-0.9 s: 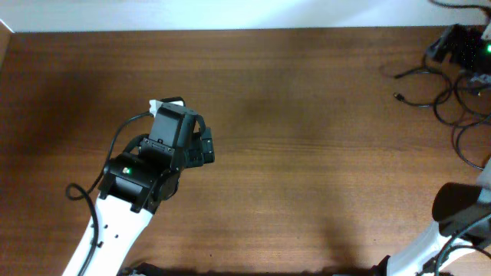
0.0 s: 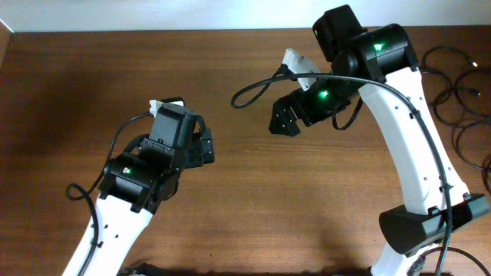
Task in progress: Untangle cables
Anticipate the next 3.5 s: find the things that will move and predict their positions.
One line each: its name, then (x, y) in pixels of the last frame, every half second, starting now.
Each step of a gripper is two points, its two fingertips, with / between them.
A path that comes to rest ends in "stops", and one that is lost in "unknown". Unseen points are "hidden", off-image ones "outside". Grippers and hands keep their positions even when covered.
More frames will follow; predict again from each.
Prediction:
robot's left gripper: (161, 143)/(204, 138) (162, 164)/(199, 164) (142, 165)/(183, 170) (136, 168)/(176, 167) stops
robot's right gripper: (272, 130)/(303, 115) (273, 131)/(304, 115) (273, 131)/(304, 115) (273, 131)/(304, 115) (272, 116)/(304, 98) (287, 112)/(324, 84) (337, 149)/(381, 134) (348, 169)/(388, 163)

